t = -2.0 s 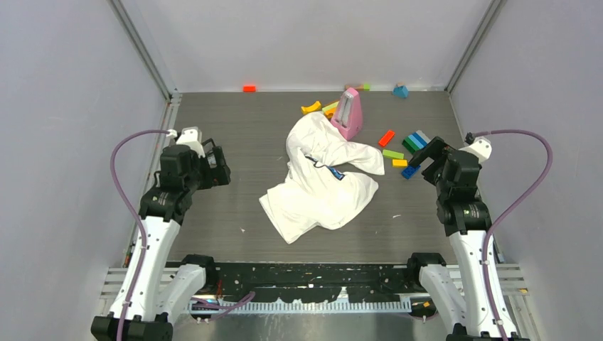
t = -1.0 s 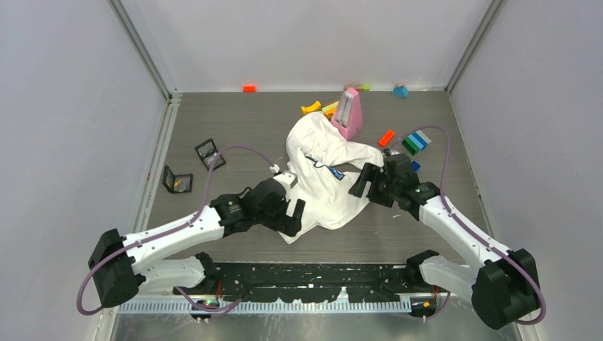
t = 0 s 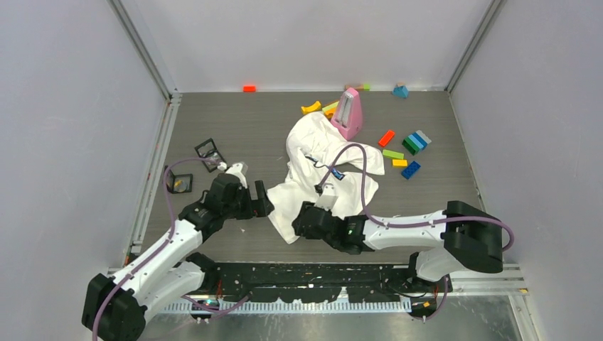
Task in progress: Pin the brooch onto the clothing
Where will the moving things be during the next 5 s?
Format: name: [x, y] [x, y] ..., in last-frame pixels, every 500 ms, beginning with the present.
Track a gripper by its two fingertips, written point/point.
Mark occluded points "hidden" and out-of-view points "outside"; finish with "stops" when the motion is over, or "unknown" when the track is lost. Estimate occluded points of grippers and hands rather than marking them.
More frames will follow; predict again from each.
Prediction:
white T-shirt with daisy print: [321, 179] [321, 179] [321, 179] [321, 179] [323, 177] [322, 175] [322, 176] [324, 174] [327, 167] [366, 153] [376, 156]
robot's left gripper: [249, 209]/[273, 206] [255, 204]/[279, 206] [247, 180]/[272, 192] [242, 187]/[267, 198] [235, 184]/[262, 196] [232, 183]/[259, 194] [237, 186]/[263, 196] [251, 200]/[275, 204] [258, 199]/[281, 200] [276, 181]/[296, 186] [318, 206]/[331, 215]
robot's right gripper: [294, 223]/[305, 224] [300, 226]/[311, 228] [300, 220]/[311, 223] [300, 218]/[306, 219] [320, 205]/[320, 205] [366, 188]/[366, 188] [326, 205]/[346, 202] [323, 185]/[346, 182] [337, 152]/[337, 152] [401, 69]/[401, 69] [391, 80]/[391, 80]

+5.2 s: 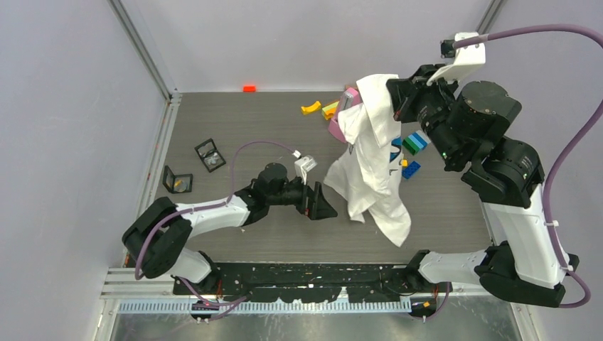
white T-shirt with daisy print: [372, 160] [370, 152] [383, 158] [371, 155] [349, 151] [315, 116] [311, 162] [301, 156] [264, 91] [275, 167] [271, 173]
robot's left gripper: [324, 202]/[337, 212] [326, 198]/[348, 210] [339, 210]/[361, 222] [357, 203]/[360, 205] [287, 136]/[288, 136] [226, 96]/[227, 97] [201, 114]/[203, 115] [217, 106]/[218, 106] [197, 94]/[199, 94] [239, 197]/[255, 202] [244, 195]/[263, 191]
robot's right gripper: [392, 81]/[392, 81] [406, 76]/[406, 76] [407, 77]/[407, 77] [415, 77]/[415, 77] [406, 76]/[406, 76] [413, 61]/[413, 61] [423, 87]/[423, 87] [341, 76]/[341, 76] [361, 11]/[361, 11] [367, 143]/[391, 148] [373, 164]/[393, 171]

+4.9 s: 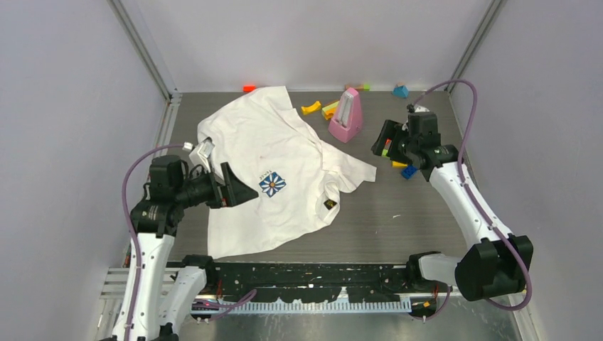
white T-shirt with daisy print: [271, 173] [271, 173] [271, 173] [271, 173] [271, 173] [279, 177] [294, 184] [309, 191] [314, 193] stops
robot's left gripper: [240, 194]/[258, 192] [274, 208]/[296, 212] [313, 213]/[334, 224] [319, 214]/[336, 223] [324, 220]/[331, 224] [325, 228]/[326, 228] [359, 256]/[365, 266] [338, 216]/[358, 238] [277, 204]/[302, 211] [261, 199]/[287, 200] [256, 201]/[281, 201]
robot's right gripper: [374, 149]/[397, 155] [369, 169]/[388, 177] [366, 169]/[382, 176] [366, 170]/[379, 177] [369, 173]/[374, 176] [380, 163]/[380, 163] [419, 135]/[423, 139] [420, 125]/[434, 142] [409, 174]/[424, 190] [406, 183]/[419, 196] [409, 179]/[416, 187]

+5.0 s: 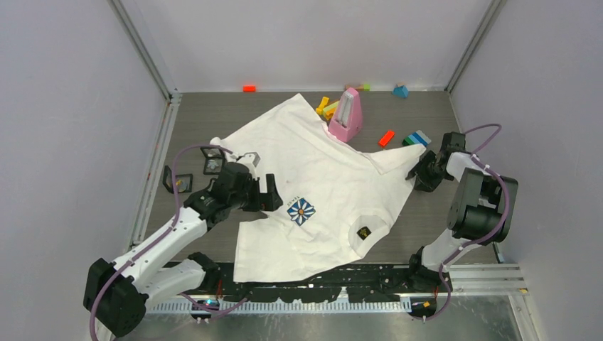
white T-shirt with daisy print: [314, 193] [320, 194] [332, 194] [333, 194] [333, 194] [333, 194] [332, 195] [328, 197] stops
robot's left gripper: [257, 201]/[282, 201] [248, 200]/[274, 198] [235, 187]/[258, 178] [239, 179]/[255, 172] [243, 182]/[260, 175] [241, 183]/[261, 176] [239, 183]/[259, 176] [236, 185]/[256, 178] [232, 186]/[253, 179] stops
robot's right gripper: [408, 179]/[417, 187] [420, 176]/[420, 176] [436, 172]/[440, 176] [423, 152]/[438, 164] [316, 184]/[331, 185] [282, 233]/[295, 229] [282, 229]/[289, 225] [277, 236]/[277, 236] [266, 250]/[272, 245] [287, 181]/[306, 174] [310, 152]/[324, 150]

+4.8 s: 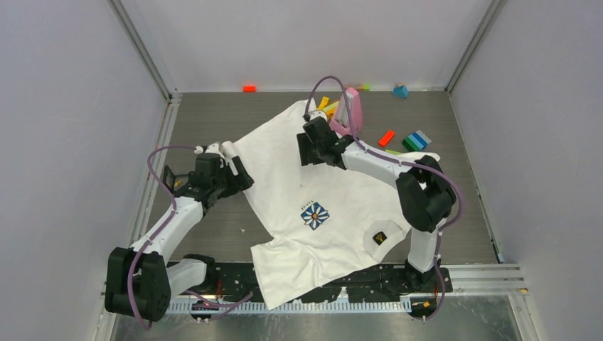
robot's left gripper: [232, 188]/[252, 180] [232, 190]/[252, 182] [230, 192]/[250, 184] [226, 191]/[248, 182] [216, 160]/[242, 151] [205, 163]/[222, 156] [202, 168]/[215, 163] [207, 171]/[216, 167] [208, 169]/[215, 167] [212, 168]/[214, 167] [213, 162]/[214, 162]
robot's right gripper: [303, 159]/[319, 156] [316, 150]/[329, 148] [324, 144]/[337, 143] [325, 142]/[340, 141] [326, 124]/[345, 123] [349, 144]/[370, 143] [353, 150]/[372, 149] stops

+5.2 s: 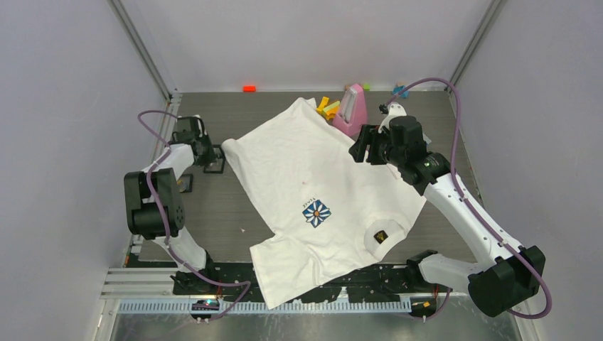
small gold brooch: [214, 166] [218, 166] [225, 167] [225, 167] [225, 167] [226, 167] [227, 167] [229, 167] [267, 172] [292, 170] [297, 164]
robot's left gripper: [214, 160]/[215, 160] [214, 158]/[215, 158] [216, 162]/[221, 160] [216, 165]/[225, 162] [218, 164]/[227, 162] [220, 165]/[229, 163] [223, 162]/[226, 161] [226, 161]/[227, 161] [271, 163]/[271, 163] [293, 162]/[294, 162] [291, 155]/[291, 155]
robot's right gripper: [351, 150]/[369, 150] [350, 150]/[368, 150] [345, 156]/[362, 156] [345, 161]/[361, 160] [344, 160]/[360, 160] [344, 160]/[360, 160] [343, 160]/[359, 160] [342, 161]/[358, 161] [331, 177]/[343, 177] [310, 184]/[317, 184] [302, 176]/[306, 176]

